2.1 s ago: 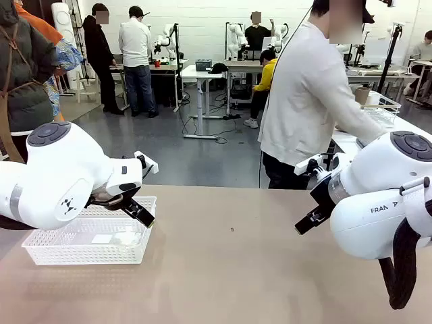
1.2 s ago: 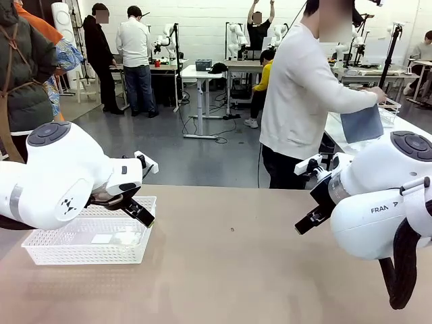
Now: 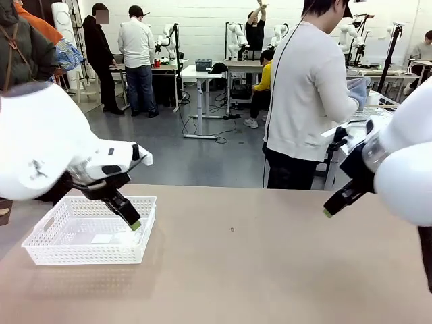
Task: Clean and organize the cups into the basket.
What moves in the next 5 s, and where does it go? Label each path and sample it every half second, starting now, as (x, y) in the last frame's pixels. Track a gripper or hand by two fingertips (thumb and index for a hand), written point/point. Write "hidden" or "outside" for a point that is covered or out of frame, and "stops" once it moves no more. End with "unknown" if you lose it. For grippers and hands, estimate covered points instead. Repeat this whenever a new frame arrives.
brown cup: hidden (346, 69) (355, 74) hidden hidden hidden (369, 79) (369, 86) hidden hidden hidden
blue towel: (356, 92) (359, 88) (358, 88) (361, 97) (362, 105) (362, 106) (365, 105) (364, 116) (360, 115) (362, 120) (364, 119)
hand on the left: (357, 95)/(365, 88) (359, 88)/(368, 81) (361, 80)/(372, 76) (369, 82)/(380, 83) (372, 89)/(383, 91) (371, 96)/(383, 97) (371, 104)/(383, 104) (370, 90)/(375, 94) (361, 87)/(367, 92) (366, 92)/(370, 98) (371, 93)/(376, 98)
hand on the right: outside (340, 58)/(346, 59) outside (359, 81)/(369, 77) (362, 83)/(374, 78) (362, 82)/(373, 76) (358, 79)/(366, 70) (364, 80)/(376, 81) (361, 81)/(373, 85) (361, 87)/(372, 89) outside
robot's left gripper: (136, 226)/(117, 209) (112, 208)/(95, 184) (113, 207)/(96, 184) (93, 155)/(85, 167) (53, 134)/(47, 166) (11, 136)/(6, 169) outside stops
robot's right gripper: (354, 197)/(328, 214) (386, 201)/(357, 226) (381, 203)/(354, 225) (375, 206)/(371, 208) (423, 206)/outside outside outside stops

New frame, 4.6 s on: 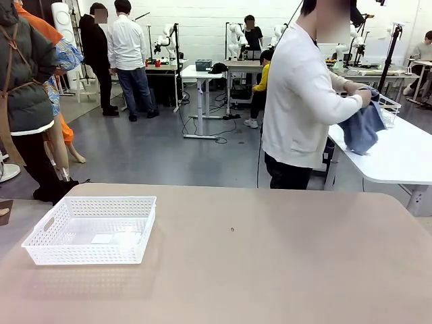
brown cup: hidden hidden hidden hidden (379, 98) (378, 124) (363, 183) (349, 236) stops
blue towel: (362, 122) (364, 119) (366, 116) (368, 113) (375, 137) (377, 143) (377, 142) (377, 142) (377, 142) (377, 142) (376, 137)
hand on the left: (367, 92)/(371, 99) (371, 93)/(377, 97) (376, 93)/(384, 96) (380, 94)/(390, 95) (388, 116)/(394, 121) (376, 135)/(384, 142) (353, 181)/(356, 198) (333, 221)/(329, 248) (340, 197)/(329, 219) (372, 138)/(376, 144) (373, 138)/(375, 145)
hand on the right: (360, 88)/(372, 90) outside outside outside (370, 98)/(378, 93) (370, 112)/(383, 110) (370, 122)/(383, 120) (368, 129)/(380, 127) (357, 131)/(373, 129) (353, 132)/(361, 130) (358, 121)/(369, 117)
robot's right gripper: outside outside outside outside outside outside outside outside outside outside (412, 217)/(431, 225)

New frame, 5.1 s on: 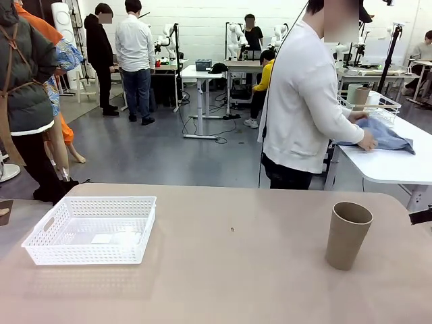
brown cup: (360, 100) (360, 100) (360, 100) (361, 99) (370, 88) (375, 87) (375, 89) (375, 90) stops
blue towel: (376, 136) (373, 131) (371, 126) (372, 123) (376, 106) (369, 100) (369, 103) (371, 106) (373, 109) stops
hand on the left: (373, 138)/(375, 146) (371, 126)/(378, 131) (370, 117)/(381, 120) (370, 113)/(381, 116) (370, 94)/(379, 97) (366, 94)/(377, 95) (366, 97)/(377, 97) (368, 100)/(378, 100) (369, 102)/(379, 102) stops
hand on the right: (358, 121)/(369, 117) (361, 106)/(370, 104) (361, 96)/(370, 94) (360, 92)/(367, 91) (359, 88)/(365, 83) outside outside outside (368, 85)/(377, 79) stops
robot's left gripper: outside (22, 174)/outside (34, 186)/outside (33, 186)/outside (20, 185)/outside (35, 195)/outside stops
robot's right gripper: (412, 221)/outside (412, 226)/outside (412, 226)/outside (404, 226)/(426, 245) (392, 229)/(410, 255) (378, 237)/(396, 266) (368, 243)/(384, 272) (365, 232)/(376, 256) (360, 225)/(369, 246) stops

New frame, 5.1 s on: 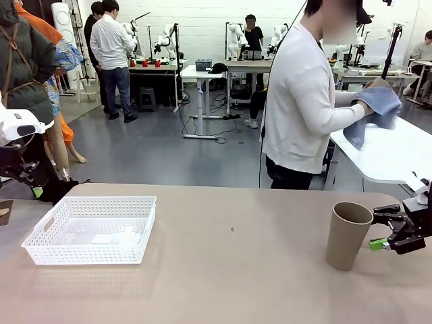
brown cup: (349, 236) (349, 236) (349, 236) (349, 236) (349, 236) (347, 237) (346, 237) (345, 237) (341, 237) (337, 236) (336, 236)
brown cup: (375, 92) (376, 91) (373, 92) (362, 97) hidden hidden hidden hidden hidden hidden (380, 88)
blue towel: (373, 113) (375, 111) (373, 110) (365, 111) (358, 117) (355, 119) (359, 119) (361, 118) (369, 108) (374, 101) (372, 106)
hand on the left: (369, 103)/(380, 105) (372, 105)/(383, 105) (372, 104)/(381, 105) (368, 98)/(372, 103) (365, 107)/(369, 111) (360, 107)/(365, 111) (363, 108)/(367, 113) (364, 107)/(369, 111) (365, 101)/(374, 104) (365, 97)/(377, 99) (363, 102)/(375, 101)
hand on the right: (369, 87)/(379, 80) (366, 87)/(375, 82) (364, 88)/(372, 84) (360, 92)/(370, 88) (362, 99)/(372, 99) (358, 99)/(367, 97) (359, 99)/(369, 98) (359, 99)/(369, 98) outside outside outside
robot's left gripper: (37, 194)/outside (41, 198)/(6, 191) (45, 206)/(11, 199) (49, 215)/(15, 213) (51, 214)/(17, 214) (57, 213)/(25, 212) (62, 218)/(30, 217) (64, 224)/(33, 222) (64, 226)/(34, 224) (58, 228)/(34, 225) (50, 228)/(43, 227)
robot's right gripper: (360, 225)/(369, 246) (360, 226)/(370, 246) (359, 226)/(370, 246) (356, 227)/(369, 247) (350, 229)/(363, 252) (343, 233)/(357, 255) (336, 236)/(350, 259) (333, 236)/(348, 259) (329, 237)/(343, 260) (322, 240)/(334, 261) (321, 241)/(332, 260)

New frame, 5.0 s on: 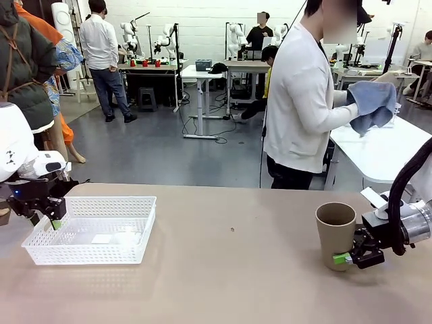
white plastic basket: (90, 230) (89, 231) (88, 232) (98, 230) (128, 227) (159, 230) (190, 234) (195, 235) stops
brown cup: (336, 236) (336, 236) (336, 236) (350, 219) (383, 182) (395, 155) (406, 128) (407, 128) (388, 122) (297, 144) (248, 181)
brown cup: (380, 88) (377, 93) (377, 95) hidden (380, 102) (378, 101) (376, 101) (376, 102) hidden hidden hidden
blue towel: (372, 106) (373, 108) (384, 108) (383, 106) (381, 117) (374, 116) (367, 115) (367, 118) (361, 121) hidden hidden
hand on the left: (363, 102)/(375, 101) (367, 103)/(378, 106) (374, 101)/(386, 105) (375, 101)/(387, 106) (372, 108)/(382, 113) (370, 107)/(380, 112) (368, 105)/(378, 110) (367, 108)/(378, 117) (364, 110)/(374, 116) outside outside
hand on the right: outside outside (371, 87)/(385, 80) (369, 89)/(383, 81) (369, 97)/(382, 91) (367, 96)/(380, 90) (365, 96)/(377, 90) (363, 97)/(376, 92) outside outside outside
robot's left gripper: (50, 228)/(43, 227) (49, 228)/(43, 228) (47, 228)/(45, 228) (56, 226)/(54, 226) (85, 218)/(84, 218) (118, 219)/(117, 219) (143, 225)/(142, 225) (148, 225)/(147, 225) stops
robot's right gripper: (321, 241)/(332, 260) (322, 250)/(324, 253) (321, 241)/(332, 260) (331, 223)/(341, 243) (359, 186)/(371, 205) (370, 157)/(380, 175) (382, 137)/(392, 152) (382, 137)/(391, 152) (372, 134)/(381, 150) (288, 146)/(288, 162) (252, 192)/(253, 211)

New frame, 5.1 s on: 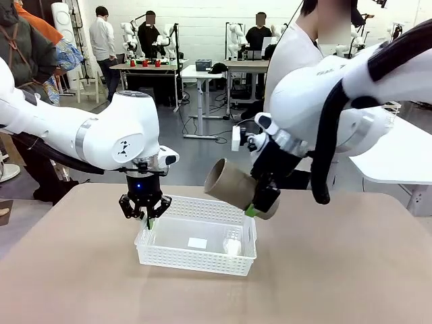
brown cup: (241, 189) (222, 207) (218, 228) (213, 236) (219, 244) stops
brown cup: hidden hidden hidden hidden hidden hidden hidden hidden (379, 104) (356, 163) (345, 223)
blue towel: hidden (360, 124) hidden hidden hidden (372, 118) (378, 109) (382, 124) (386, 145) stops
hand on the left: outside outside outside outside outside outside (371, 101)/(383, 103) (377, 106)/(382, 112) (383, 112)/(381, 123) (349, 164)/(350, 181) (331, 211)/(330, 238)
hand on the right: outside outside outside outside outside outside outside outside (366, 106)/(374, 101) (362, 125)/(372, 123) (361, 134)/(371, 135)
robot's right gripper: (247, 196)/(248, 215) (229, 212)/(229, 230) (226, 236)/(225, 253) (218, 238)/(218, 256) (216, 224)/(215, 244) (251, 138)/(256, 155) (374, 151)/(395, 172) (401, 177)/(419, 197) (401, 181)/(420, 202) stops

